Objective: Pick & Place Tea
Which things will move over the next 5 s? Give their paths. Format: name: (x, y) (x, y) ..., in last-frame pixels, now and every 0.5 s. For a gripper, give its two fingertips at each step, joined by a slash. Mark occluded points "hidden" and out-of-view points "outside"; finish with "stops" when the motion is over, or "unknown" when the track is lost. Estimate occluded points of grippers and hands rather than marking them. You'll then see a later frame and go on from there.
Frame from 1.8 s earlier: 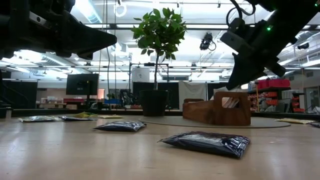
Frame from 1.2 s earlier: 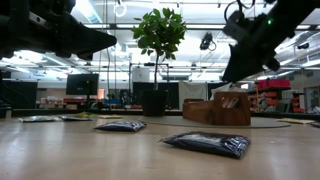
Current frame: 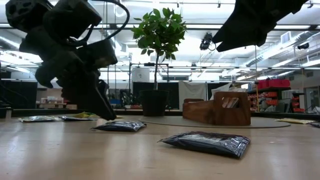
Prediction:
dark tea packet: (121, 127) (123, 125) (125, 124) (134, 119) (162, 100) (165, 95) (165, 96) (165, 98) (175, 74) (203, 67) (214, 84)
robot's left gripper: (115, 119)/(111, 119) (115, 126)/(110, 127) (116, 131)/(115, 132) (130, 118)/(130, 118) (149, 86)/(149, 86) (155, 79)/(155, 79) (153, 84)/(153, 84) (153, 84)/(153, 84) (155, 74)/(154, 74) (153, 75)/(153, 76) (153, 77)/(152, 77)
robot's right gripper: (214, 41)/(218, 49) (214, 41)/(218, 49) (215, 43)/(219, 51) (214, 41)/(219, 51) (202, 37)/(206, 54) (193, 47)/(192, 61) (173, 78)/(175, 85) (174, 85)/(175, 87) (180, 67)/(180, 67) (209, 51)/(209, 51) (217, 76)/(217, 76)

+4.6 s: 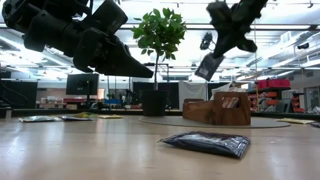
dark tea packet: (210, 66) (215, 89) hidden hidden hidden hidden hidden hidden hidden hidden hidden
robot's left gripper: (153, 75)/(153, 76) (152, 77)/(152, 78) (152, 78)/(152, 78) (151, 79)/(151, 80) (151, 80)/(151, 81) (151, 80)/(151, 81) (155, 80)/(152, 78) (158, 73)/(155, 69) (176, 85)/(170, 81) (191, 114)/(182, 115) (198, 127)/(191, 131)
robot's right gripper: (214, 57)/(214, 57) (218, 79)/(218, 79) (220, 90)/(220, 90) (221, 92)/(221, 92) (211, 86)/(218, 90) (215, 69)/(220, 73) (212, 38)/(214, 41) (233, 22)/(231, 26) (249, 22)/(246, 26) (249, 31)/(246, 34) (248, 35)/(246, 38)

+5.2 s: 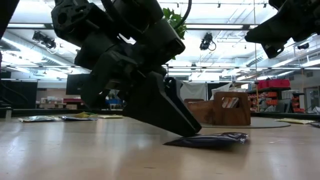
dark tea packet: (208, 140) (210, 137) (213, 138) (212, 138) (211, 138) (204, 130) (198, 125) (210, 94) (210, 78) (211, 70) (214, 68)
robot's left gripper: (199, 132)/(193, 137) (196, 132)/(196, 132) (205, 106)/(199, 105) (209, 108)/(200, 107) (206, 125)/(201, 128) (197, 139)/(195, 140) (198, 127)/(197, 127) (203, 87)/(203, 87) (204, 71)/(204, 71) (203, 64)/(203, 64) (206, 57)/(206, 58)
robot's right gripper: (248, 35)/(246, 38) (248, 38)/(246, 41) (249, 41)/(247, 44) (246, 42)/(244, 45) (246, 44)/(245, 47) (246, 44)/(245, 47) (245, 30)/(243, 34) (243, 40)/(240, 51) (218, 43)/(220, 57) (221, 46)/(223, 60) (220, 53)/(221, 59)

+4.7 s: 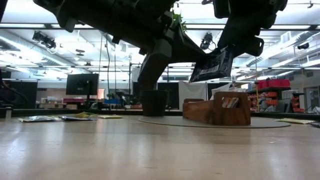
dark tea packet: (213, 65) (214, 69) (216, 77) (212, 76) (210, 78) (213, 91) (214, 96) hidden hidden hidden hidden
robot's left gripper: (206, 57)/(206, 57) (206, 56)/(206, 59) (206, 63)/(204, 63) (139, 49)/(137, 48) (131, 50)/(129, 49) (132, 52)/(130, 51) (132, 52)/(130, 51) (132, 51)/(130, 51) (133, 52)/(132, 51) (138, 52)/(137, 51) (125, 44)/(123, 42)
robot's right gripper: (220, 48)/(222, 61) (222, 57)/(222, 58) (222, 61)/(222, 61) (218, 51)/(218, 51) (214, 70)/(214, 70) (216, 78)/(216, 78) (218, 87)/(218, 87) (218, 89)/(221, 89) (215, 77)/(222, 79) (233, 48)/(234, 50) (258, 50)/(258, 52)

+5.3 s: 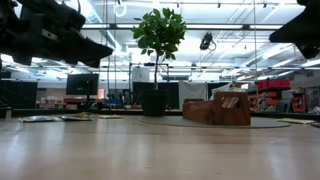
dark tea packet: (317, 125) (317, 125) (317, 125) (317, 125) (317, 125) (318, 115) (312, 99) (277, 77) (230, 61) (195, 58) (180, 54)
robot's left gripper: (112, 51)/(110, 50) (111, 53)/(109, 51) (111, 53)/(109, 52) (111, 53)/(109, 52) (111, 54)/(109, 52) (110, 57)/(108, 56) (111, 54)/(109, 52) (118, 47)/(116, 45) (134, 54)/(131, 48) (152, 56)/(149, 43) (163, 46)/(163, 34)
robot's right gripper: (270, 37)/(270, 39) (300, 71)/(301, 73) outside outside outside outside outside (301, 90)/(301, 90) (239, 67)/(239, 67) (205, 65)/(205, 65) (193, 60)/(193, 60)

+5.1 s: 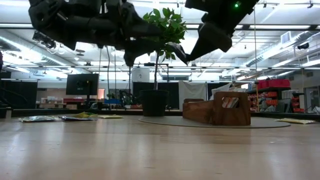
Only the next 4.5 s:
dark tea packet: (178, 53) (174, 52) (170, 56) (166, 60) (166, 57) (166, 53) (167, 42) (176, 47) (184, 52) (198, 58)
robot's left gripper: (164, 46)/(164, 33) (166, 52)/(167, 40) (165, 52)/(165, 51) (158, 63)/(158, 62) (154, 38)/(154, 37) (153, 52)/(153, 52) (155, 41)/(154, 41) (155, 40)/(155, 40) (155, 36)/(153, 34) (146, 50)/(145, 49)
robot's right gripper: (191, 59)/(191, 59) (185, 56)/(185, 56) (183, 57)/(183, 57) (197, 62)/(197, 60) (181, 39)/(181, 42) (188, 17)/(186, 26) (180, 28)/(181, 35) (180, 32)/(180, 33) (190, 41)/(191, 41) (208, 48)/(208, 48)

